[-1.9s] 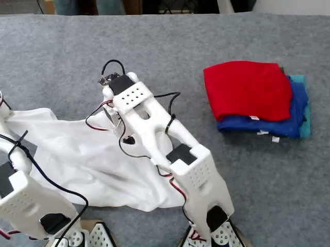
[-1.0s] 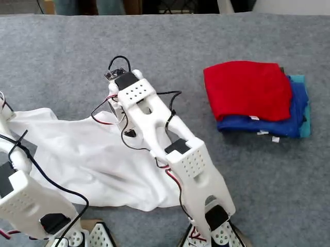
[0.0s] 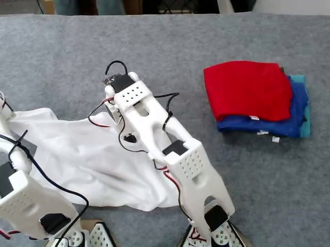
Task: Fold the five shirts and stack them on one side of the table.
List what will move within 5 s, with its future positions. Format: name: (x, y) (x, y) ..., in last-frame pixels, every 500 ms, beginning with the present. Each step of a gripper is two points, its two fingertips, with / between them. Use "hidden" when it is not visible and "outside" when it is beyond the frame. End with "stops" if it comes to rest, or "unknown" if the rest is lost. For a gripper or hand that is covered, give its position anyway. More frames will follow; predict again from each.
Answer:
white printed T-shirt: (99, 162) (99, 162) (100, 143) (100, 120) (104, 110) (114, 121) (121, 148) (80, 184) (70, 193) (70, 193) (89, 175)
left gripper: (12, 118)/(9, 121) (12, 118)/(9, 121) outside outside outside outside outside (1, 161)/(0, 164) (6, 172)/(3, 175) (11, 178)/(8, 180) (20, 153)/(17, 156)
right gripper: (130, 140)/(137, 129) (132, 139)/(136, 135) (140, 104)/(145, 101) (150, 60)/(156, 57) (179, 28)/(186, 25) (236, 12)/(244, 9) (235, 13)/(242, 9) (175, 47)/(181, 44) (121, 157)/(129, 150) (126, 188)/(133, 181) (162, 163)/(167, 159)

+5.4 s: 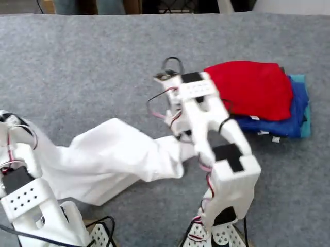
white printed T-shirt: (105, 161) (109, 162) (108, 163) (107, 167) (107, 169) (107, 169) (107, 168) (108, 163) (108, 159) (108, 156) (108, 156)
left gripper: (27, 133)/(24, 136) (40, 138)/(37, 141) stops
right gripper: (190, 143)/(194, 140) (193, 130)/(204, 123) (159, 133)/(168, 128) (148, 156)/(153, 153) (140, 155)/(148, 150) (135, 141)/(143, 135) (140, 132)/(145, 129) (142, 122)/(147, 119) (143, 113)/(148, 110) (144, 109)/(150, 105) (143, 113)/(152, 107)

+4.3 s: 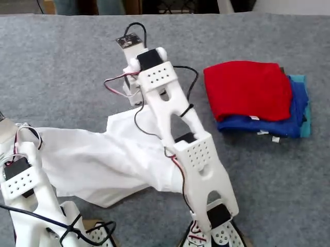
white printed T-shirt: (108, 156) (108, 156) (108, 156) (108, 156) (109, 155) (109, 154) (110, 132) (114, 104) (123, 98) (103, 98) (91, 94)
left gripper: (39, 138)/(36, 141) (39, 138)/(36, 141) (39, 138)/(36, 141) (39, 138)/(36, 141) (39, 138)/(36, 141) (39, 138)/(36, 141) (19, 116)/(16, 119) outside outside outside outside
right gripper: (144, 107)/(150, 104) (143, 111)/(151, 106) (143, 112)/(153, 106) (145, 111)/(152, 107) (149, 111)/(154, 108) (150, 112)/(155, 110) (147, 60)/(152, 57) (195, 10)/(202, 6) (237, 7)/(246, 3) (165, 2)/(171, 1) outside

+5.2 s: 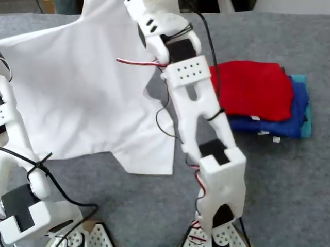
white printed T-shirt: (89, 92) (98, 112) (96, 119) (96, 124) (96, 125) (96, 127) (96, 128) (96, 128) (97, 127) stops
left gripper: outside (21, 96)/(18, 99) (30, 129)/(27, 132) (39, 152)/(36, 154) (40, 156)/(37, 158) (38, 156)/(29, 160) (31, 146)/(19, 151) (25, 130)/(13, 136) (24, 120)/(12, 125) (25, 115)/(13, 121) (27, 130)/(15, 136)
right gripper: outside (140, 49)/(145, 46) (143, 87)/(148, 85) (150, 123)/(155, 120) (161, 150)/(166, 147) (165, 164)/(172, 159) (155, 158)/(166, 151) (143, 129)/(154, 123) (141, 96)/(152, 91) (139, 88)/(149, 83) (133, 90)/(144, 85)

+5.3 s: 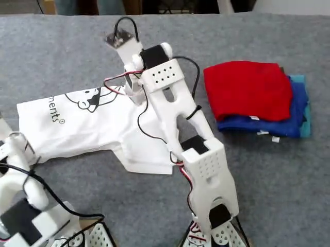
left gripper: (30, 157)/(18, 163) (15, 149)/(4, 155) (27, 156)/(18, 161) (30, 158)/(22, 162) (25, 130)/(14, 136) (35, 118)/(24, 123) (32, 113)/(21, 118) (37, 116)/(26, 121) (35, 112)/(24, 118) (31, 114)/(19, 119) (23, 116)/(13, 121)
right gripper: (138, 100)/(147, 96) (151, 98)/(156, 95) (151, 98)/(156, 95) (152, 98)/(157, 95) (140, 101)/(148, 97) (153, 98)/(160, 94) (151, 97)/(158, 93) (150, 103)/(156, 99) (151, 102)/(158, 98) (135, 103)/(145, 97) (136, 128)/(144, 119)

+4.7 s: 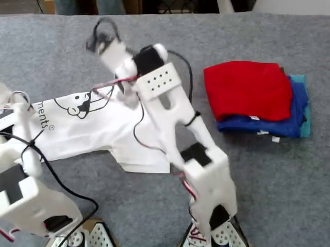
white printed T-shirt: (96, 126) (96, 126) (96, 126) (96, 126) (93, 123) (89, 121) stops
left gripper: (29, 114)/(18, 119) (19, 118)/(10, 123) (10, 120)/(3, 126) (10, 120)/(3, 126) (10, 120)/(3, 126) (10, 120)/(3, 126) (10, 120)/(3, 126) (10, 120)/(3, 126) (10, 120)/(3, 126) (13, 118)/(4, 123) (18, 114)/(6, 120)
right gripper: (129, 103)/(139, 97) (141, 144)/(147, 134) (149, 176)/(152, 165) (141, 166)/(143, 162) (130, 140)/(133, 136) (123, 111)/(126, 107) (122, 103)/(125, 98) (127, 100)/(131, 93) (135, 99)/(140, 89) (136, 90)/(143, 80) (138, 86)/(146, 77)

